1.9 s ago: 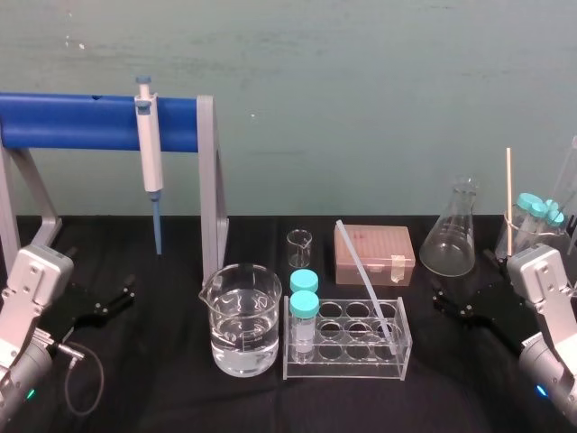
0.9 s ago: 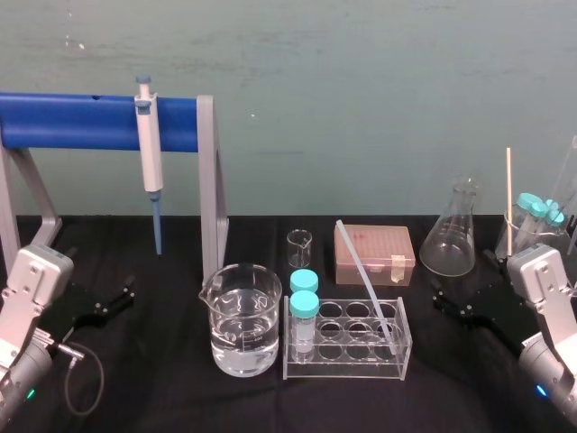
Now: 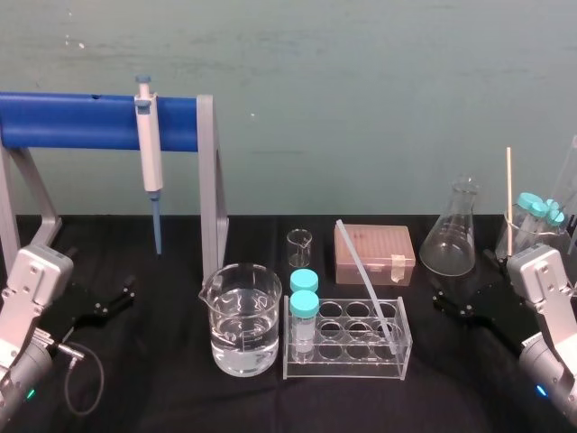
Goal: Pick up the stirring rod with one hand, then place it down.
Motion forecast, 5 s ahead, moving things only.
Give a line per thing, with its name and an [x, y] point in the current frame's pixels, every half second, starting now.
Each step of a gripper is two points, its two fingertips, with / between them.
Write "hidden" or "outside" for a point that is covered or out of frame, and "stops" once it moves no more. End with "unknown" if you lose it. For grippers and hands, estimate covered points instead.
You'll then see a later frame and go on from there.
robot's right gripper: [433, 279]/[482, 254] [418, 266]/[467, 238] [377, 257]/[422, 222] [351, 248]/[390, 213] [339, 246]/[372, 214] [321, 255]/[351, 225] [320, 259]/[350, 230] [320, 258]/[349, 230] [326, 251]/[342, 235] [336, 246]/[339, 243] [336, 246]/[339, 243]

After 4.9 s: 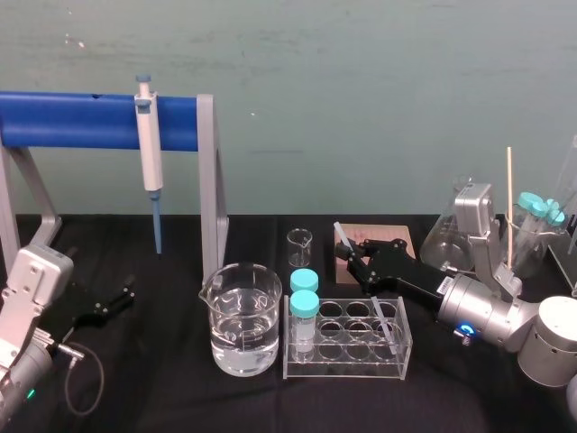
translucent white stirring rod: [367, 288] [369, 271] [376, 239] [387, 214] [400, 219] [407, 229] stops
robot's right gripper: [336, 246]/[339, 243] [339, 235]/[342, 232] [349, 191]/[353, 188] [367, 162]/[371, 159] [386, 177]/[391, 173] [397, 185]/[401, 183] stops

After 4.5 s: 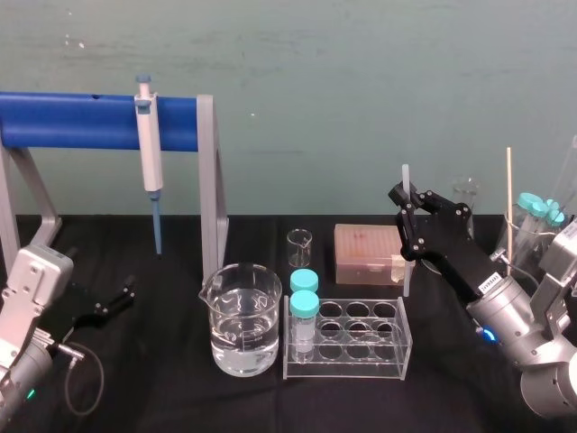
translucent white stirring rod: [408, 230] [408, 230] [408, 230] [408, 230] [408, 230] [399, 234] [389, 240] [385, 248] [381, 257] [378, 267] [378, 271]
robot's right gripper: [396, 185]/[400, 182] [396, 185]/[400, 182] [396, 185]/[400, 182] [396, 185]/[400, 182] [396, 185]/[400, 183] [387, 189]/[391, 186] [376, 196]/[380, 192] [370, 205]/[374, 202] [366, 213]/[370, 210] [363, 221]/[366, 219] [360, 226]/[363, 224]

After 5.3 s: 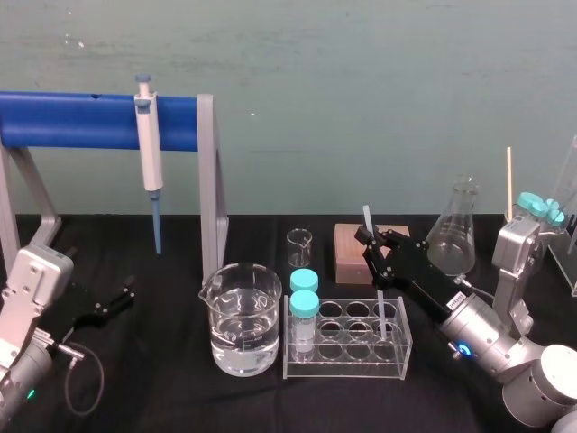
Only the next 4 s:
translucent white stirring rod: [377, 272] [375, 272] [368, 287] stops
robot's right gripper: [359, 227]/[363, 225] [359, 227]/[364, 223] [348, 230]/[369, 215] [341, 236]/[377, 211] [346, 226]/[383, 202] [390, 189]/[435, 177] [409, 218]/[451, 219] [405, 228]/[447, 230] [405, 228]/[447, 230]

